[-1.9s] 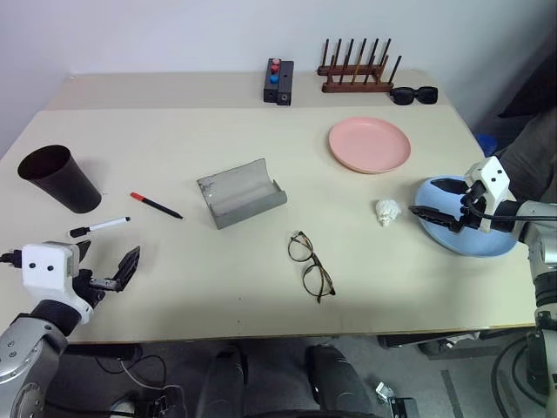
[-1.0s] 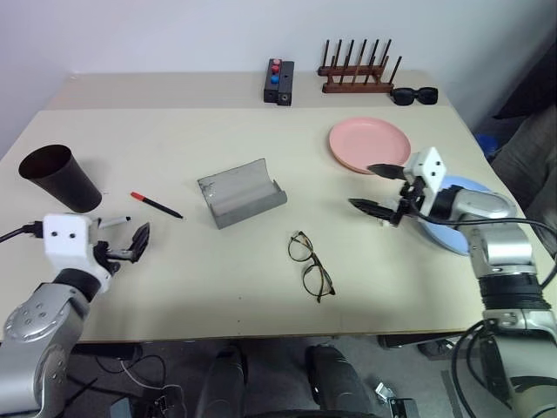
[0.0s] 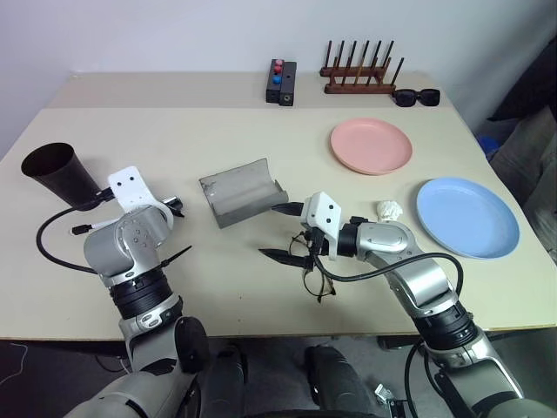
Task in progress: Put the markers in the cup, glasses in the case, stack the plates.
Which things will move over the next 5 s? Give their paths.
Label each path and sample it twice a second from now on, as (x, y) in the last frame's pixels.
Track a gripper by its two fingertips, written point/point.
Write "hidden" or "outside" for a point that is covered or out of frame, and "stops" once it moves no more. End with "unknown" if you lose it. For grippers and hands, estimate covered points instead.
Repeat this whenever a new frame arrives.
black marker with red cap: (157, 206) hidden (120, 152) (4, 74) (5, 113) (13, 131) (26, 141) (60, 172) (51, 170) stops
white marker with black cap: (99, 226) (99, 226) (99, 226) (99, 226) (99, 226) (99, 226) (99, 226) (99, 226) (99, 226) (99, 226) (98, 257)
left gripper: (144, 212)/(180, 204) (150, 209)/(170, 205) (131, 169)/(138, 169) (17, 94)/(24, 92) (17, 133)/(24, 131) (24, 151)/(31, 148) (27, 153)/(38, 149) (36, 161)/(68, 155) (66, 185)/(111, 186) (105, 218)/(135, 227) (122, 221)/(130, 225)
right gripper: (271, 207)/(259, 250) (270, 207)/(257, 250) (270, 207)/(258, 250) (263, 176)/(247, 219) (266, 167)/(246, 206) (267, 165)/(245, 204) (266, 167)/(246, 206) (266, 168)/(247, 206) (272, 168)/(252, 206) stops

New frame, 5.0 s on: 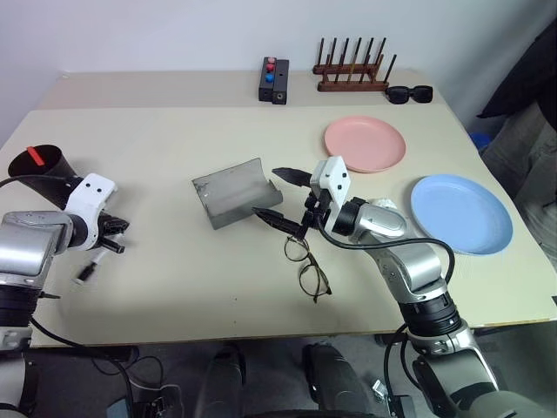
black marker with red cap: (51, 170) (51, 170) (51, 170) (51, 170) (51, 170) (51, 170) (58, 168) (67, 166) (58, 167) (52, 169) (52, 169)
white marker with black cap: (97, 259) (105, 256) (106, 255) (115, 238) hidden hidden hidden hidden hidden hidden hidden
left gripper: (123, 221)/(130, 225) (116, 204)/(127, 209) (85, 254)/(110, 266) (110, 246)/(117, 251) (17, 102)/(23, 105) (6, 116)/(12, 117) (15, 136)/(22, 135) (25, 149)/(33, 147) (98, 112)/(137, 119) (231, 201)/(251, 224) (240, 217)/(246, 224)
right gripper: (272, 171)/(252, 207) (270, 171)/(251, 209) (268, 173)/(249, 211) (267, 174)/(248, 212) (265, 165)/(244, 203) (262, 155)/(240, 194) (263, 152)/(240, 191) (261, 153)/(239, 192) (267, 158)/(245, 199) (307, 196)/(295, 236) (323, 203)/(312, 244)

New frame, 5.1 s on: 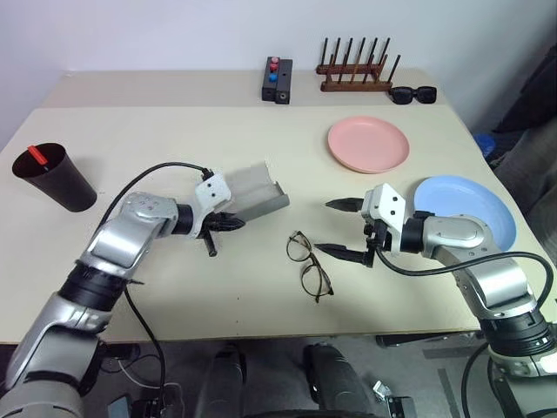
gray glasses case: (243, 197) (232, 233) (228, 232) (230, 232) (230, 232) (225, 232) (225, 232) (227, 237) (231, 234) (233, 233) (231, 245)
tortoiseshell eyeglasses: (312, 266) (312, 266) (312, 266) (311, 263) (311, 259) (302, 217) (218, 214) (229, 239) (229, 243) (231, 242) hidden
left gripper: (241, 219)/(245, 224) (218, 259)/(223, 265) (220, 230)/(225, 253) (219, 247)/(225, 272) (218, 259)/(225, 286) (191, 261)/(203, 283) (165, 261)/(179, 280) (168, 258)/(184, 278) (161, 210)/(172, 219) (210, 172)/(214, 174) (219, 203)/(223, 206)
right gripper: (325, 204)/(314, 245) (318, 227)/(307, 263) (326, 248)/(311, 275) (316, 252)/(307, 267) (309, 255)/(307, 259) (301, 218)/(298, 221) (219, 212)/(218, 218) (234, 237)/(233, 242) (225, 189)/(226, 224) (292, 211)/(289, 253) (312, 199)/(303, 236)

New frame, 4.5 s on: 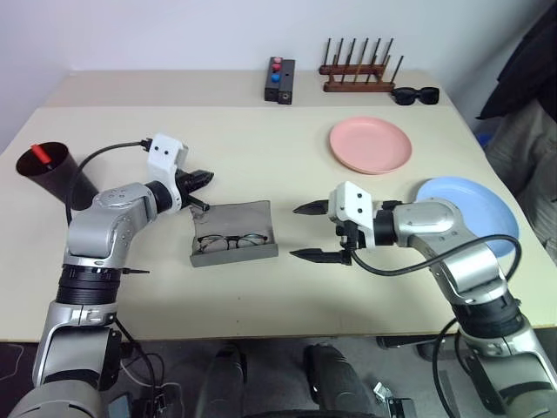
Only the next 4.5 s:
gray glasses case: (233, 233) (231, 245) (229, 256) stops
pink plate: (369, 145) (369, 145) (369, 145) (369, 145) (377, 135) (423, 135) (461, 193) (473, 214) stops
crumpled white paper ball: hidden hidden hidden (387, 212) (387, 212) (387, 212) (387, 212) (391, 212) (403, 200) (419, 180)
left gripper: (210, 172)/(214, 174) (219, 203)/(223, 206) (228, 234)/(232, 239) (226, 211)/(229, 214) (237, 209)/(241, 212) (250, 209)/(253, 212) (265, 217)/(268, 219) (267, 225)/(270, 227) (264, 227)/(268, 231) (263, 229)/(266, 232)
right gripper: (292, 211)/(289, 253) (312, 199)/(303, 236) (332, 188)/(318, 219) (354, 171)/(346, 182) (367, 164)/(364, 169) (418, 167)/(415, 171) (456, 213)/(452, 224) (413, 202)/(397, 226) (406, 194)/(393, 212) (425, 179)/(419, 185)

